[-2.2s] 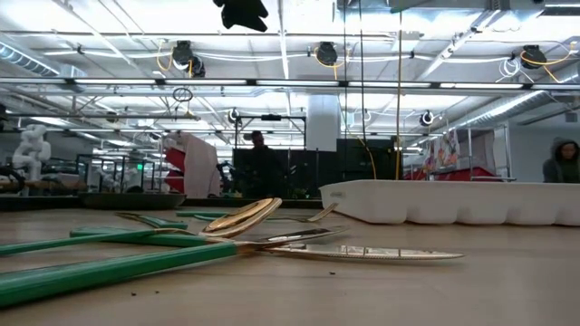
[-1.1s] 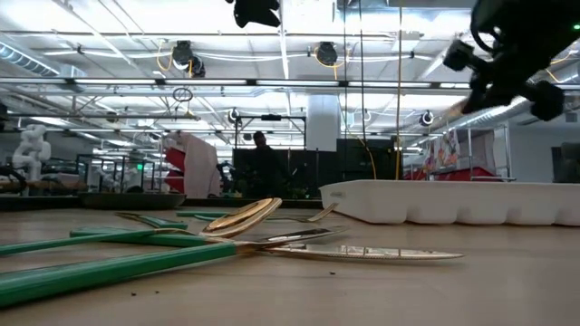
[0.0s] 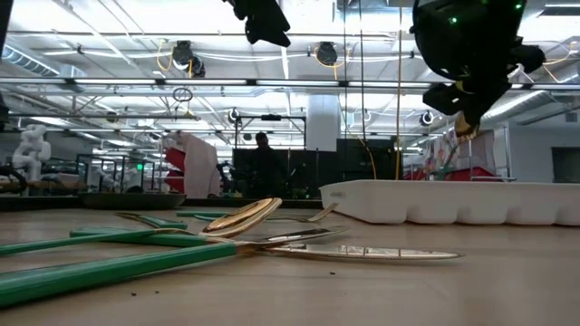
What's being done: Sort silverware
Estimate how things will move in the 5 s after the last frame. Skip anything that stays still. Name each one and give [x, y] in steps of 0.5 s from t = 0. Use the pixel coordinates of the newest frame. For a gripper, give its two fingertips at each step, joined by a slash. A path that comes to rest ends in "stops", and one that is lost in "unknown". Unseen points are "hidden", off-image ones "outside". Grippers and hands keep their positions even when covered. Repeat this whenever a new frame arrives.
gold spoon with green handle: [456, 145] [451, 145] [445, 133] [439, 119] [439, 109] [471, 121] [502, 132] [500, 136] [498, 140] [505, 155] [514, 167]
robot's left gripper: [287, 44]/[286, 29] [290, 40]/[289, 24] [311, 39]/[311, 25] [288, 48]/[284, 33] [278, 4]/outside outside outside outside outside outside outside
robot's right gripper: [470, 122]/[470, 122] [458, 120]/[458, 120] [418, 78]/[418, 78] [423, 82]/[423, 82] [425, 82]/[425, 82] [420, 62]/[420, 62] [496, 108]/[496, 108] [507, 125]/[507, 125] [502, 123]/[502, 123] [511, 142]/[511, 142] [510, 160]/[510, 160]

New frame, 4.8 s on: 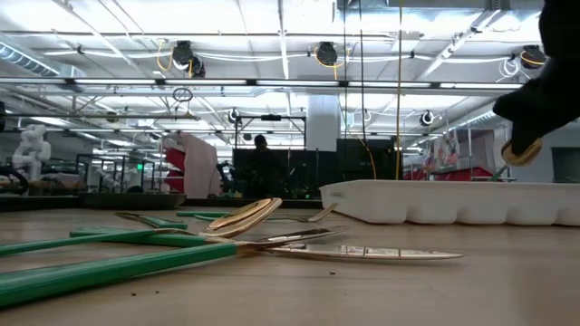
gold spoon with green handle: [509, 163] [520, 173] [531, 184] [519, 184] [510, 184] hidden hidden hidden hidden hidden hidden
robot's left gripper: outside outside [266, 6]/outside [264, 14]/outside [259, 46]/[253, 29] [263, 64]/[259, 48] [268, 59]/[265, 42] [271, 56]/[270, 37] outside outside outside
robot's right gripper: [516, 153]/[516, 153] [516, 174]/[516, 174] [528, 187]/[528, 187] [524, 187]/[524, 187] [501, 186]/[501, 186] [538, 202]/[537, 202] [561, 208]/[532, 206] [486, 144]/[459, 132] [578, 30]/outside outside outside

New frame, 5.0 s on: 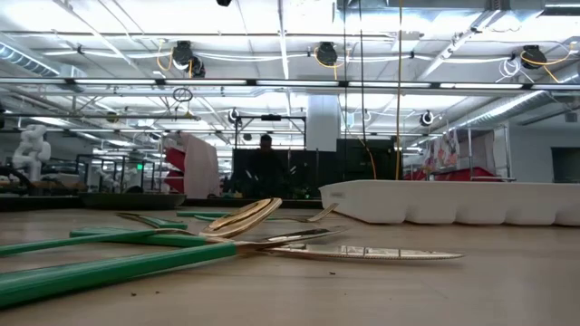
robot's right gripper: outside outside outside outside [526, 102]/[526, 102] [504, 141]/[504, 141] [496, 179]/[496, 179] [497, 189]/[497, 189] [495, 196]/[498, 196] [480, 184]/[494, 186] [392, 89]/[399, 100]

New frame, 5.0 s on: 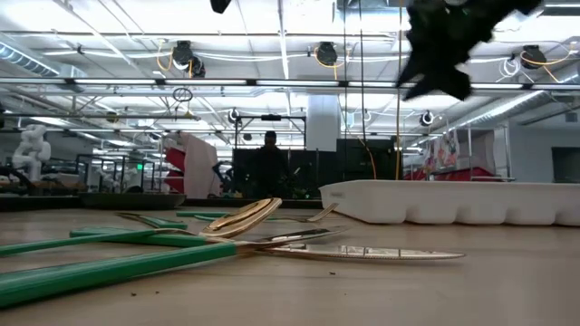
gold spoon with green handle: [150, 231] [150, 231] [150, 231] [150, 231] [147, 229] [141, 211] [212, 156] [334, 105] [352, 89] [356, 64] [345, 55]
robot's left gripper: outside outside outside outside outside outside outside outside outside [280, 23]/[287, 6] [300, 17]/[300, 12]
robot's right gripper: [392, 89]/[399, 100] [299, 118]/[305, 134] [262, 153]/[279, 181] [256, 183]/[277, 207] [252, 215]/[271, 233] [258, 212]/[259, 213] [293, 107]/[293, 107] [403, 86]/[403, 86] [399, 74]/[399, 74] [406, 52]/[406, 52] [398, 45]/[398, 45]

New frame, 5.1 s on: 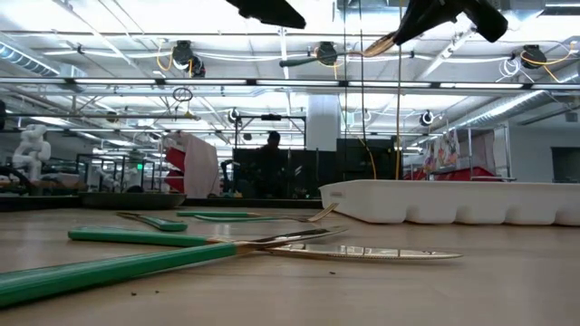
gold spoon with green handle: [342, 53] [332, 50] [322, 47] [313, 43] [311, 47] [311, 50] [301, 63] hidden hidden hidden hidden
robot's left gripper: [306, 24]/[303, 21] [332, 23]/[330, 21] [334, 30]/[330, 17] [339, 41]/[336, 28] [343, 52]/[341, 41] [347, 43]/[346, 36] [337, 56]/[337, 55] [286, 36]/[285, 36] outside outside outside
robot's right gripper: [394, 42]/[394, 42] [390, 39]/[390, 39] [382, 34]/[382, 34] [370, 32]/[370, 32] [367, 29]/[367, 29] [366, 29]/[366, 29] [365, 19]/[374, 26] [408, 40]/[409, 50] outside outside outside

